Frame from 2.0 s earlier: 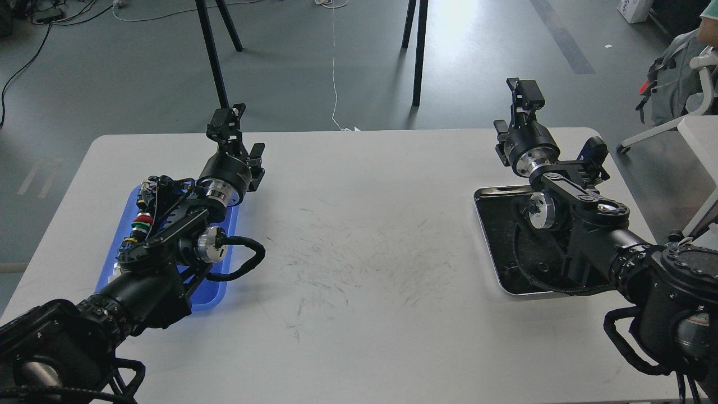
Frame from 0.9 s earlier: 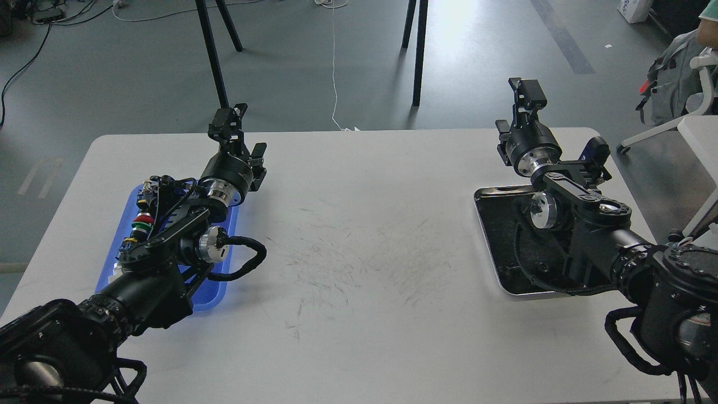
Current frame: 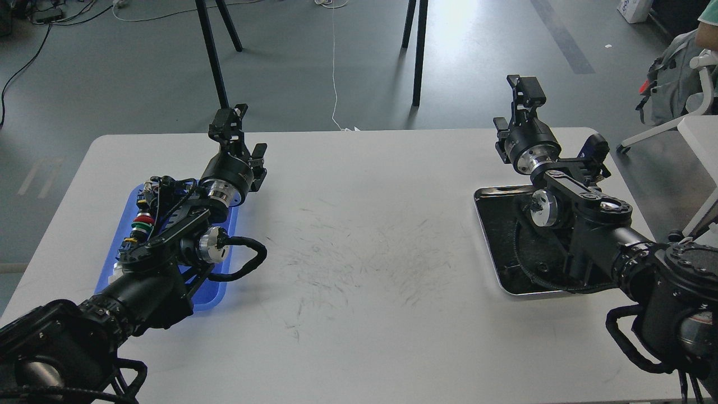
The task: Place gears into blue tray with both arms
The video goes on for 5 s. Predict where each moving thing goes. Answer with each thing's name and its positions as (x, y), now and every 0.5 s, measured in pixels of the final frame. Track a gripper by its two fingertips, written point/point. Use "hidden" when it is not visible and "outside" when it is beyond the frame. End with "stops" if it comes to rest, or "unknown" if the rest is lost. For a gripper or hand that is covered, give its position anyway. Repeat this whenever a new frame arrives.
robot's right gripper: (511, 79)/(498, 118) (494, 88)/(491, 126) (484, 106)/(493, 139) (494, 105)/(508, 136) (488, 122)/(509, 148) (496, 133)/(522, 155) (509, 139)/(539, 157) (515, 157)/(550, 167) (520, 187)/(558, 189) (508, 207)/(545, 204) (505, 211)/(535, 208)

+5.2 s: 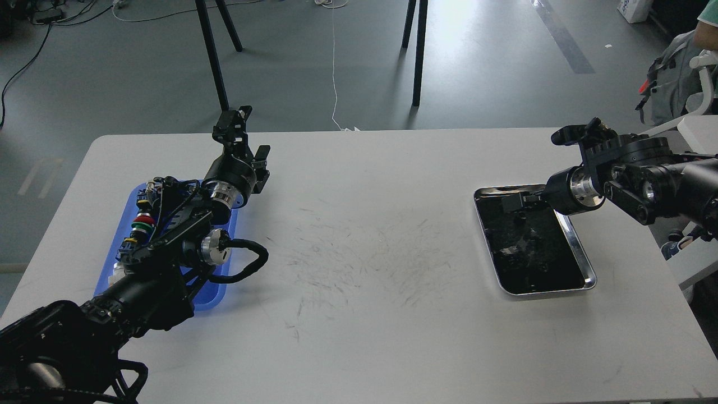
robot's right gripper: (506, 211)/(535, 208) (507, 214)/(534, 212) (510, 221)/(532, 219) (510, 220)/(526, 218) (509, 219)/(522, 218) (513, 222)/(519, 221) (516, 220)/(520, 220) (516, 218)/(526, 217) stops

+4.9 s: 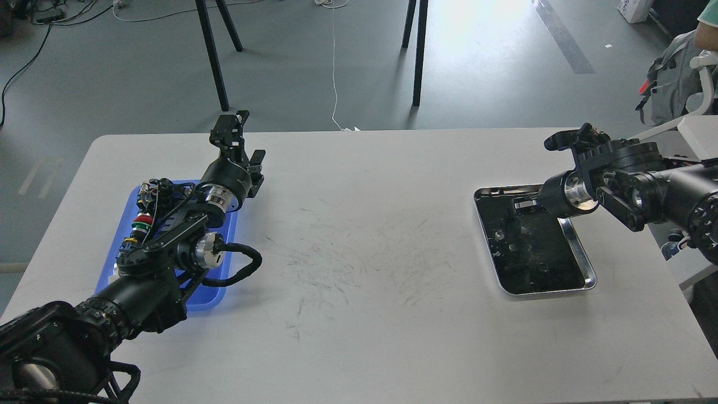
robot's right gripper: (512, 214)/(523, 213) (510, 218)/(517, 217) (511, 216)/(513, 215) (511, 206)/(513, 205) (507, 209)/(523, 206) (503, 208)/(521, 205) (493, 213)/(510, 210) (492, 214)/(511, 210) (494, 219)/(515, 214) (496, 219)/(507, 217) (500, 212)/(506, 211)

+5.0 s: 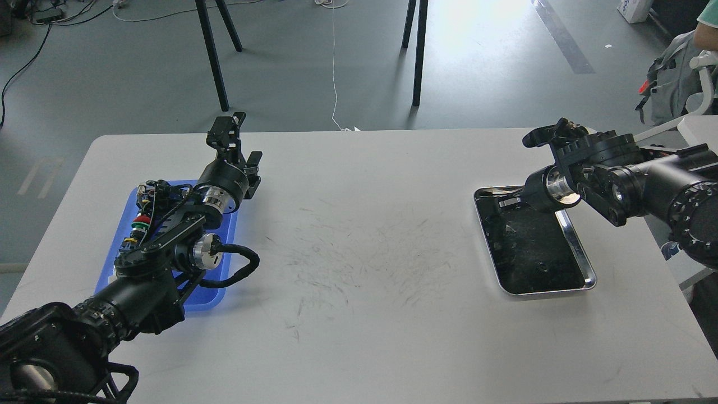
small black gear: (501, 210) (488, 190) (460, 186) (432, 191) (405, 205) (391, 211) (373, 225) (369, 239) (369, 250) stops
robot's right gripper: (500, 211)/(506, 210) (492, 191)/(498, 189) (463, 185)/(469, 184) (432, 193)/(438, 192) (409, 205)/(415, 204) (394, 212)/(400, 211) (375, 227)/(381, 226) (365, 241)/(371, 240) (372, 254)/(378, 254) (368, 254)/(383, 252) (363, 252)/(386, 249)

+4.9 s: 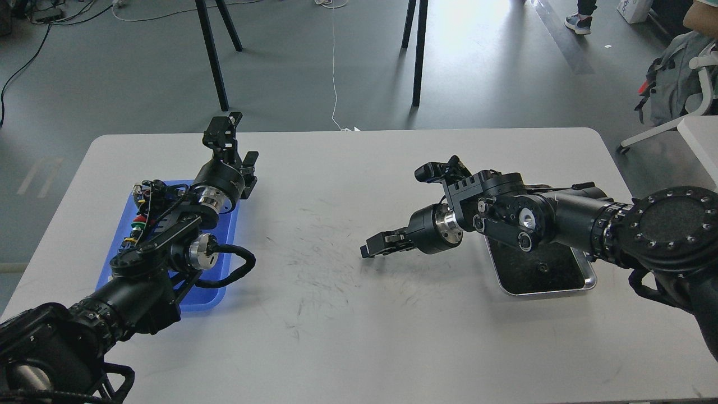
robot's left gripper: (237, 116)/(254, 151) (237, 112)/(255, 148) (245, 113)/(263, 148) (260, 107)/(274, 143) (269, 112)/(282, 149) (306, 122)/(310, 158) (359, 156)/(340, 176) (383, 200)/(354, 190) (399, 241)/(374, 213) (391, 257)/(373, 229) (383, 264)/(369, 240)
robot's right gripper: (364, 254)/(387, 252) (358, 236)/(384, 233) (373, 197)/(406, 196) (425, 138)/(457, 149) (459, 98)/(481, 124) (507, 47)/(512, 86) (520, 36)/(522, 77) (524, 30)/(525, 71) (524, 28)/(525, 69) (524, 14)/(525, 56) (524, 10)/(525, 53)

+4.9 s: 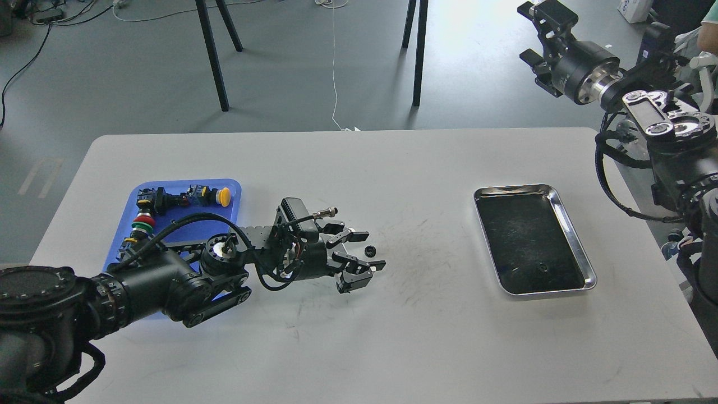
small black gear: (370, 251) (370, 251) (370, 251) (372, 249) (373, 239) (344, 215) (316, 197) (277, 186) (246, 188) (225, 206) (210, 216)
robot's left gripper: (384, 264)/(369, 240) (385, 264)/(371, 242) (382, 258)/(372, 242) (380, 255)/(374, 246) (382, 241)/(377, 233) (363, 211)/(358, 203) (320, 201)/(315, 192) (284, 187)/(278, 180) (251, 188)/(246, 180) (232, 208)/(227, 200) (216, 218)/(212, 209)
robot's right gripper: (524, 10)/(525, 53) (527, 10)/(528, 53) (528, 9)/(529, 52) (528, 9)/(528, 52) (527, 14)/(528, 56) (528, 15)/(528, 57) (527, 19)/(528, 62) (526, 42)/(524, 83) (518, 47)/(516, 88) stops

